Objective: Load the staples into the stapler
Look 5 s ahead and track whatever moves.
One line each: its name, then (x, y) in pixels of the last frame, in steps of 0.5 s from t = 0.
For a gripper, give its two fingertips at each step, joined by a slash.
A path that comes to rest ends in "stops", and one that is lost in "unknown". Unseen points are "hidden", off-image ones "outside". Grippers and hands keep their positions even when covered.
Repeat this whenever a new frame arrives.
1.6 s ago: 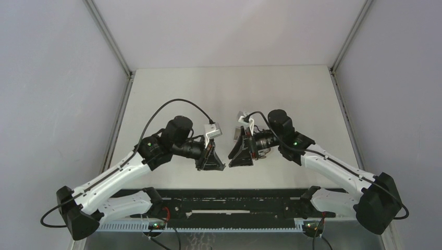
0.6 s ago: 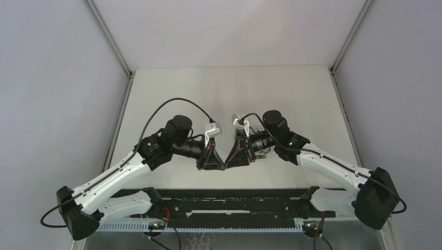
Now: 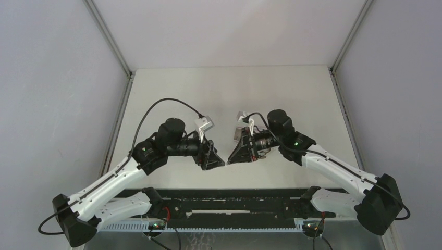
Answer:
pink and white stapler: hidden hidden (241, 157) (238, 158) (228, 163) (226, 163) stops
thin silver staple strip: (227, 164) (237, 156) (245, 149) (246, 149) (245, 150) (238, 155) (231, 160) hidden hidden hidden hidden
robot's left gripper: (218, 152)/(225, 163) (220, 151)/(233, 152) (227, 153)/(238, 152) (233, 152)/(235, 152) (222, 155)/(224, 156) (216, 153)/(219, 154) stops
robot's right gripper: (229, 160)/(228, 159) (242, 150)/(242, 149) (246, 148)/(247, 147) (248, 147)/(249, 146) (246, 149)/(247, 148) (244, 153)/(245, 153) (233, 158)/(234, 158) (223, 162)/(224, 161) stops

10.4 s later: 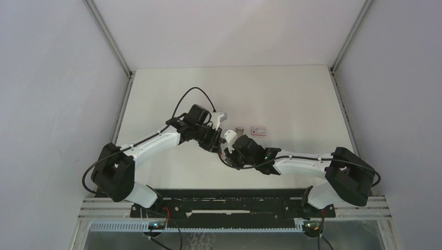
robot's left gripper: (219, 150)/(221, 152) (218, 151)/(220, 152) (217, 152)/(219, 153) (216, 152)/(218, 153) (213, 153)/(218, 155) (213, 153)/(218, 155) (214, 153)/(217, 154) (216, 148)/(219, 149) (215, 142)/(222, 145) (208, 136)/(222, 137) (221, 153)/(233, 150)
robot's right gripper: (228, 161)/(229, 160) (227, 161)/(228, 160) (225, 160)/(226, 159) (224, 159)/(225, 158) (225, 157)/(226, 156) (225, 157)/(226, 156) (226, 157)/(227, 156) (229, 155)/(230, 154) (233, 153)/(234, 152) (237, 148)/(237, 147) (244, 144)/(245, 144)

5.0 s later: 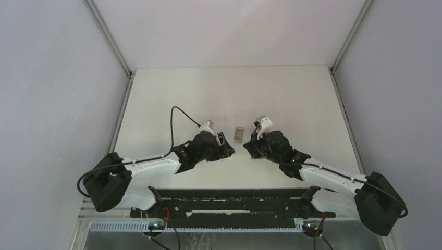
robot's left gripper: (221, 153)/(234, 150) (222, 154)/(235, 151) (222, 150)/(235, 149) (206, 141)/(221, 140) (168, 128)/(185, 126) (165, 128)/(182, 126) stops
robot's right gripper: (245, 145)/(246, 144) (245, 145)/(246, 144) (245, 147)/(246, 146) (238, 152)/(239, 151) (227, 148)/(228, 148) (225, 148)/(226, 147) (225, 148)/(226, 148) (225, 149)/(226, 148) (225, 149)/(226, 148) (223, 151)/(229, 148) (225, 145)/(229, 143)

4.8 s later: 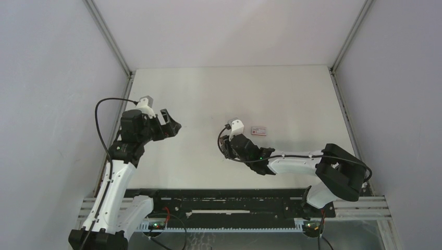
robot's left gripper: (163, 129)/(180, 125) (163, 129)/(179, 125) (163, 130)/(180, 126) (164, 129)/(180, 126) (164, 129)/(180, 125) (163, 129)/(179, 125) (177, 128)/(193, 128) (190, 126)/(205, 126) stops
robot's right gripper: (223, 146)/(228, 143) (221, 145)/(225, 143) (221, 149)/(225, 147) (221, 150)/(225, 148) (221, 152)/(225, 150) (221, 152)/(226, 149) (249, 123)/(260, 123) (246, 132)/(254, 132) (237, 133)/(241, 134) stops

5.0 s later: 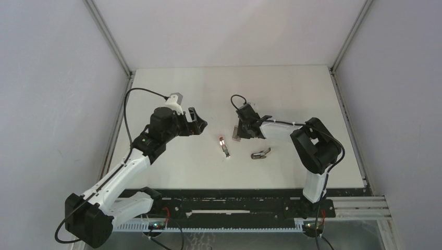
robot's left gripper: (190, 123)/(206, 122) (190, 123)/(206, 122) (202, 122)/(216, 125) (206, 126)/(220, 129) (232, 127)/(241, 130) (236, 129)/(242, 131) (235, 133)/(241, 136) (236, 133)/(240, 135) (238, 134)/(239, 134) (237, 122)/(237, 122) (238, 131)/(239, 132)
robot's right gripper: (238, 135)/(239, 136) (239, 135)/(240, 135) (242, 127)/(242, 128) (240, 129)/(243, 129) (264, 123)/(270, 125) (267, 125)/(273, 127) (267, 126)/(273, 128) (267, 126)/(273, 128) (268, 126)/(273, 128) (266, 120)/(272, 120) (248, 133)/(250, 128)

